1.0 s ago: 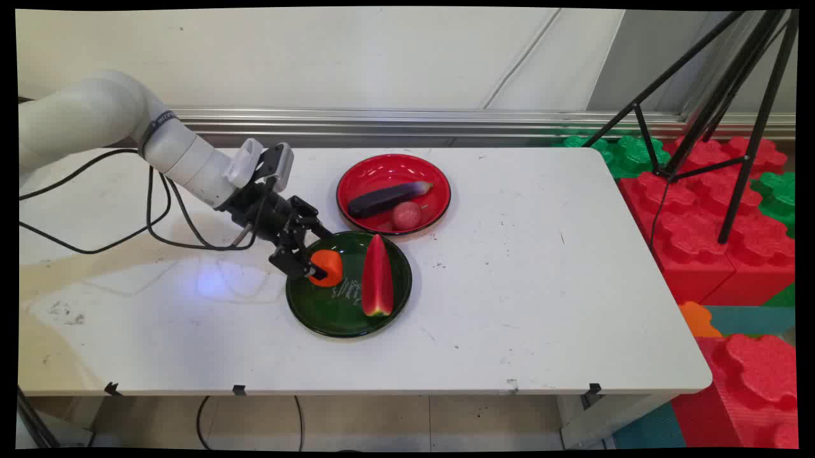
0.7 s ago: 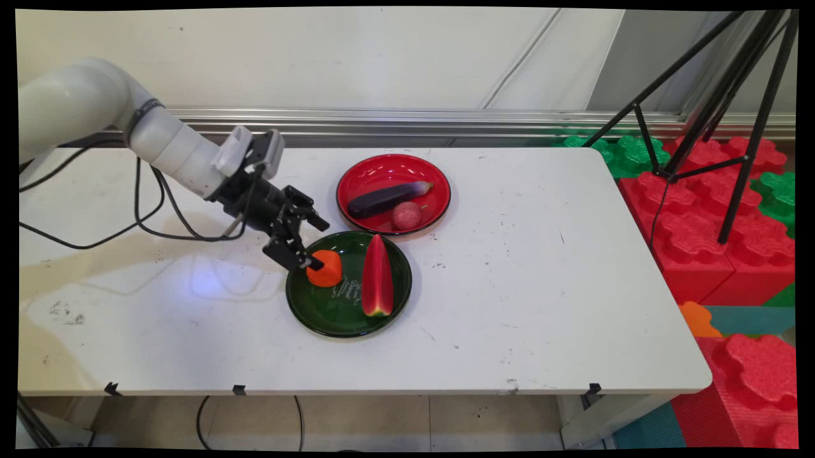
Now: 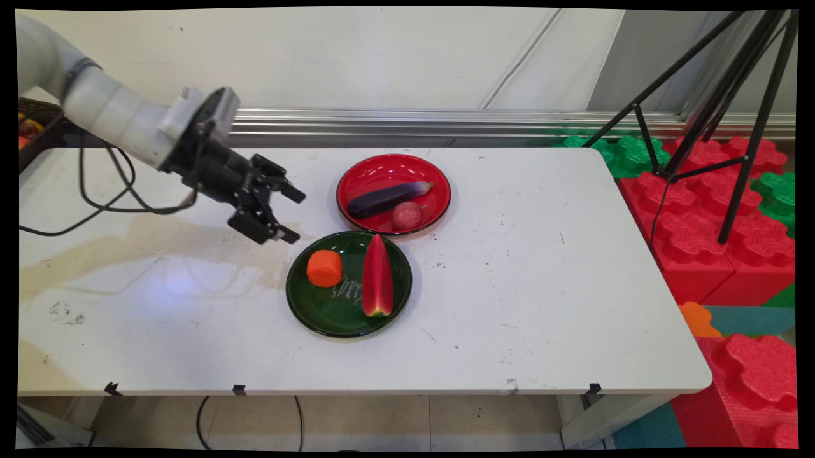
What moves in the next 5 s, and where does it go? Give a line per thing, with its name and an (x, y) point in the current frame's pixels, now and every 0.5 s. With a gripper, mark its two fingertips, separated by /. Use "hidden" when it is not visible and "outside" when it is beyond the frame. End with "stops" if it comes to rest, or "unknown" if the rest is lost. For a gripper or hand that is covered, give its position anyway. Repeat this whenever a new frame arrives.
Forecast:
black two-finger gripper: (297, 239)/(303, 198) (273, 218)/(279, 176) (255, 201)/(261, 160) (262, 188)/(264, 150) (292, 172)/(289, 137) (329, 177)/(324, 143) (361, 189)/(354, 156) (370, 200)/(365, 168) (373, 208)/(371, 178) (378, 206)/(377, 182) (381, 200)/(380, 186)

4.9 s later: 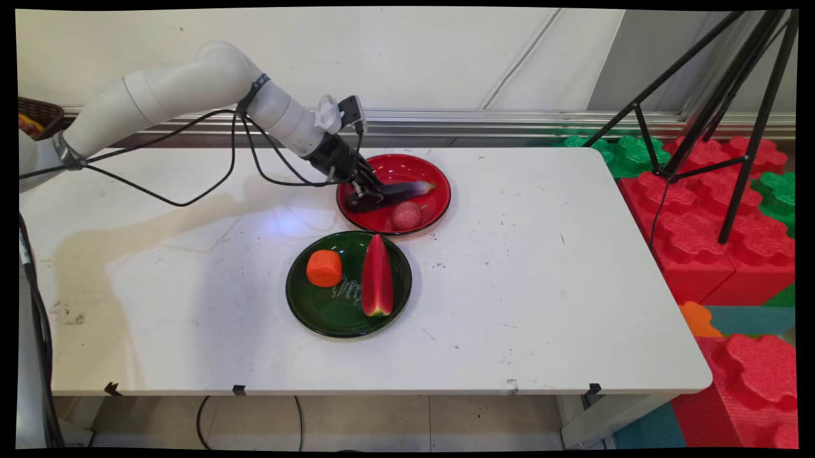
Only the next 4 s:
purple eggplant: (387, 196) (387, 195) (384, 189) (360, 181) (336, 174) (308, 175) (273, 193) (255, 216) (256, 230)
black two-finger gripper: (381, 200)/(379, 186) (382, 199)/(381, 185) (377, 192)/(376, 178) (352, 185)/(353, 171) (327, 178)/(329, 164) (298, 179)/(302, 165) (263, 196)/(268, 182) (245, 219)/(250, 205) (248, 234)/(252, 220)

